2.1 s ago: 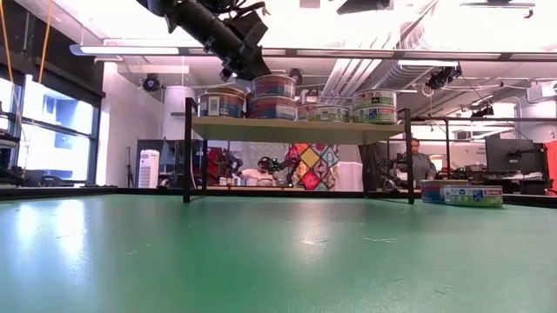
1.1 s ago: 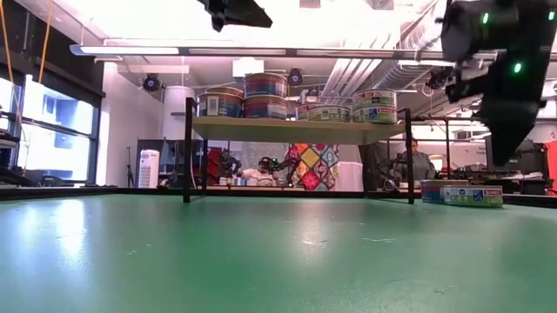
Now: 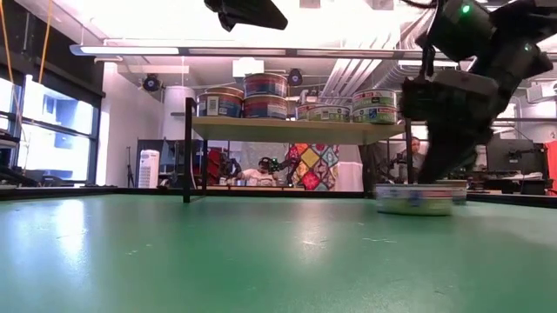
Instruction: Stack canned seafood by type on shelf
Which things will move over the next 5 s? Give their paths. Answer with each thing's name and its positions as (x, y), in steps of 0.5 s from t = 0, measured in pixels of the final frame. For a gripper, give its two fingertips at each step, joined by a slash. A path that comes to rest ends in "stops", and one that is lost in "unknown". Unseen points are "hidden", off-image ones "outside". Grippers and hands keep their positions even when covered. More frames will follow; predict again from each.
green tuna can: (414, 199) (352, 199) (352, 199) (352, 199) (351, 199) (348, 199) (342, 177) (336, 123) (330, 70) (325, 86) (325, 95)
robot's left gripper: (285, 24)/(285, 24) (278, 53)/(278, 53) (270, 71)/(270, 71) (293, 146)/(293, 146) (300, 187)/(300, 187) (311, 196)/(311, 196) (299, 183)/(299, 183) (294, 97)/(294, 97) outside (321, 67)/(321, 67) (322, 87)/(322, 87)
robot's right gripper: (427, 190)/(427, 190) (354, 91)/(354, 91) (463, 77)/(463, 77) (488, 183)/(473, 180) (401, 214)/(383, 199) (354, 217)/(346, 207) (372, 213)/(365, 208) (372, 108)/(369, 119) (334, 58)/(343, 63) (324, 92)/(334, 94) (324, 93)/(335, 95)

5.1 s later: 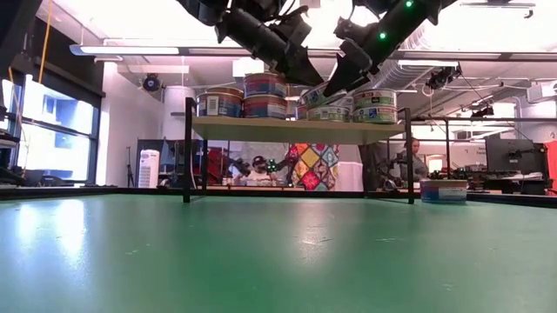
robot's left gripper: (322, 87)/(322, 87) (321, 88)/(321, 88) (327, 43)/(327, 43) (308, 20)/(308, 20) (288, 65)/(288, 65) (285, 55)/(285, 55) (235, 112)/(235, 112) (190, 174)/(190, 174) (186, 179)/(186, 179) (172, 189)/(172, 189) (172, 190)/(172, 190)
robot's right gripper: (324, 93)/(334, 95) (330, 85)/(340, 86) (348, 56)/(357, 55) (447, 72)/(453, 68) (465, 156)/(465, 155) (456, 168)/(456, 168) (437, 153)/(437, 153) (414, 175)/(414, 175) (387, 168)/(387, 168) (391, 170)/(391, 170) (453, 175)/(453, 175)

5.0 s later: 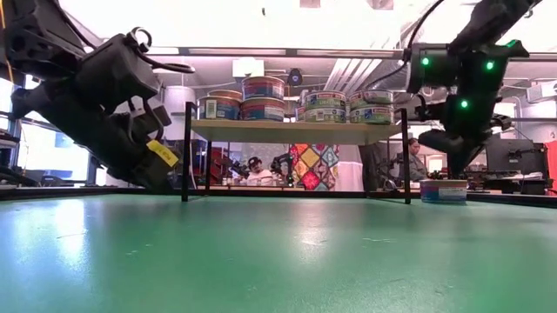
blue and red can: (444, 191) (443, 191) (441, 191) (452, 192) (455, 194) (372, 196) (340, 197) (324, 197) (307, 197) (279, 195) (278, 195)
robot's left gripper: (172, 190)/(172, 190) (172, 190)/(172, 190) (172, 190)/(172, 190) (172, 190)/(172, 190) (172, 190)/(172, 190) (186, 178)/(186, 178) (221, 116)/(221, 116) (219, 119)/(219, 119) (222, 148)/(222, 148) (230, 163)/(230, 161) (224, 201)/(225, 201)
robot's right gripper: (453, 175)/(453, 175) (448, 171)/(448, 171) (448, 186)/(448, 186) (463, 190)/(463, 190) (471, 191)/(471, 191) (343, 150)/(343, 150) (392, 17)/(392, 17) (470, 190)/(439, 189) (352, 210)/(333, 202) (295, 221)/(294, 216) (294, 220)/(293, 216)

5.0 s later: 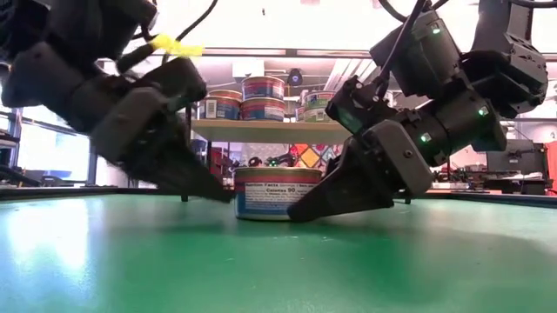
blue and red can: (278, 195) (283, 194) (284, 192) (285, 191) (284, 191) (287, 192) (279, 169) (241, 80) (221, 74) (219, 79) (220, 81)
robot's left gripper: (224, 201)/(225, 201) (264, 195)/(271, 204) (265, 200)/(278, 194) (269, 205)/(286, 201) (275, 203)/(291, 201) (283, 199)/(298, 204) (273, 190)/(292, 190) (239, 119)/(263, 104) (209, 83)/(230, 80) (203, 88)/(226, 88) (208, 89)/(231, 86)
robot's right gripper: (294, 220)/(293, 216) (297, 223)/(295, 219) (296, 222)/(296, 219) (295, 222)/(295, 219) (295, 222)/(295, 219) (296, 224)/(296, 220) (311, 227)/(307, 221) (371, 224)/(357, 215) (372, 213)/(358, 203) stops

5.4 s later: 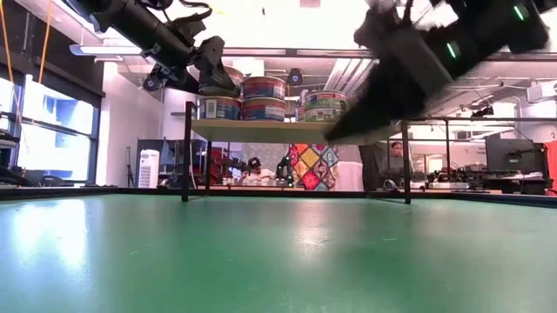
robot's left gripper: (209, 91)/(233, 87) (204, 98)/(228, 95) (208, 95)/(232, 90) (209, 95)/(232, 91) (211, 95)/(233, 90) (209, 83)/(228, 72) (206, 73)/(223, 62) (202, 74)/(220, 67) (199, 74)/(218, 69) (204, 74)/(222, 72) (204, 72)/(222, 71)
robot's right gripper: (329, 149)/(333, 151) (255, 14)/(259, 24) (221, 55)/(222, 56) (224, 80)/(224, 80) (229, 86)/(229, 86) (230, 89)/(230, 89) (230, 89)/(230, 89) (232, 79)/(232, 79) (239, 56)/(241, 57) (220, 60)/(237, 70) (210, 52)/(228, 65)

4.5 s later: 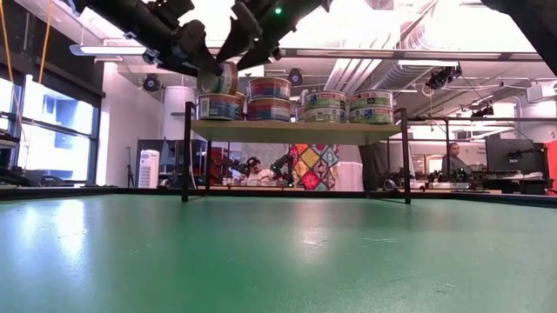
blue and red can: (218, 79) (219, 79) (220, 78) (216, 66) (208, 53) (211, 62) (222, 73) (222, 77) (221, 81) stops
robot's left gripper: (204, 74)/(222, 72) (204, 72)/(222, 71) (204, 67)/(223, 66) (205, 50)/(221, 47) (167, 16)/(181, 4) (151, 27)/(167, 19) (150, 27)/(168, 20) (150, 28)/(169, 21) (150, 28)/(169, 22) (148, 42)/(167, 35) (167, 74)/(180, 57)
robot's right gripper: (220, 60)/(237, 70) (210, 52)/(228, 65) (212, 67)/(224, 73) (215, 57)/(221, 55) (206, 46)/(208, 36) (209, 54)/(212, 35) (218, 81)/(220, 61) (220, 85)/(221, 57) (222, 72)/(221, 53) (241, 49)/(236, 45) (373, 65)/(359, 83)

